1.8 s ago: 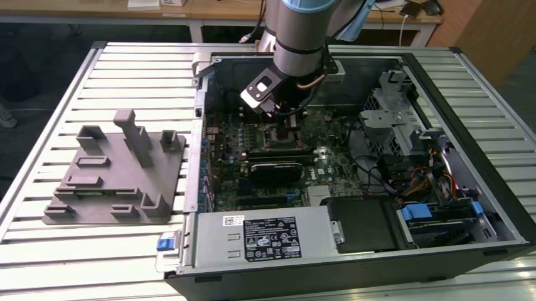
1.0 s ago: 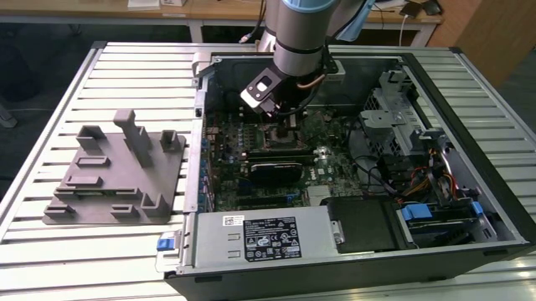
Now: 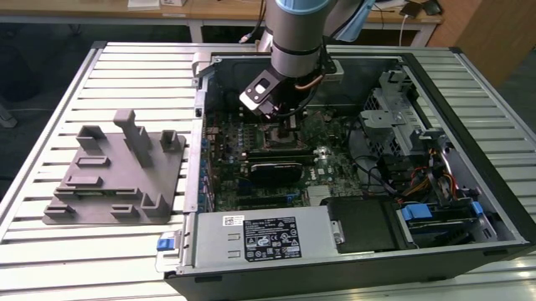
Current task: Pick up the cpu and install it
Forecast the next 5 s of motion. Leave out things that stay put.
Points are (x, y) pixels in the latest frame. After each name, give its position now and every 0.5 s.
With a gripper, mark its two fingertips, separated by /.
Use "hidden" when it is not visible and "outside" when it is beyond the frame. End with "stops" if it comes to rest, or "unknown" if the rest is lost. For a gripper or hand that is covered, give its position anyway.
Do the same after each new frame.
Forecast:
gripper: (282, 139)/(282, 138) (282, 139)/(282, 139) (283, 139)/(282, 139) (283, 136)/(283, 136) (284, 132)/(284, 132) (284, 129)/(284, 129) (284, 129)/(284, 128) (284, 128)/(284, 128) (284, 128)/(284, 128) (285, 126)/(285, 126) (285, 123)/(285, 123)

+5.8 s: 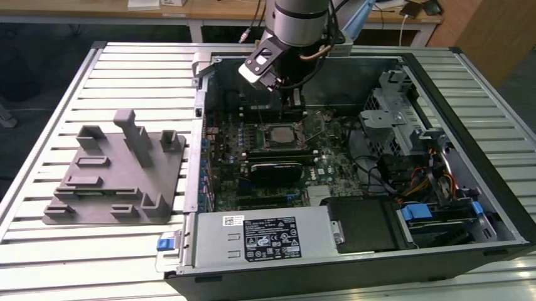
gripper: (285, 121)/(285, 121) (286, 121)/(286, 121) (289, 121)/(289, 121) (293, 121)/(293, 121) (297, 121)/(297, 121) (303, 121)/(302, 121) (309, 121)/(309, 121) (315, 121)/(315, 121) (321, 121)/(321, 120) (328, 120)/(328, 120) (332, 120)/(332, 120)

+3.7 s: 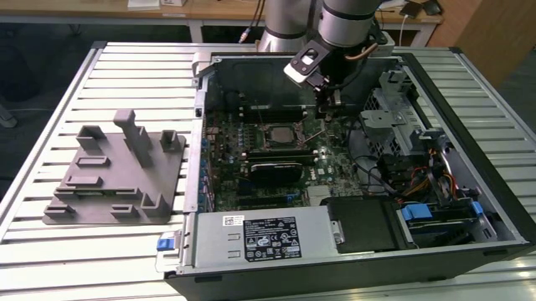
gripper: (317, 121)/(317, 120) (324, 121)/(324, 120) (331, 120)/(331, 120) (332, 120)/(332, 120) (332, 122)/(332, 122) (332, 124)/(331, 124) (331, 126)/(331, 126) (330, 126)/(330, 126) (327, 127)/(327, 126) (323, 127)/(323, 127) (316, 127)/(316, 127)

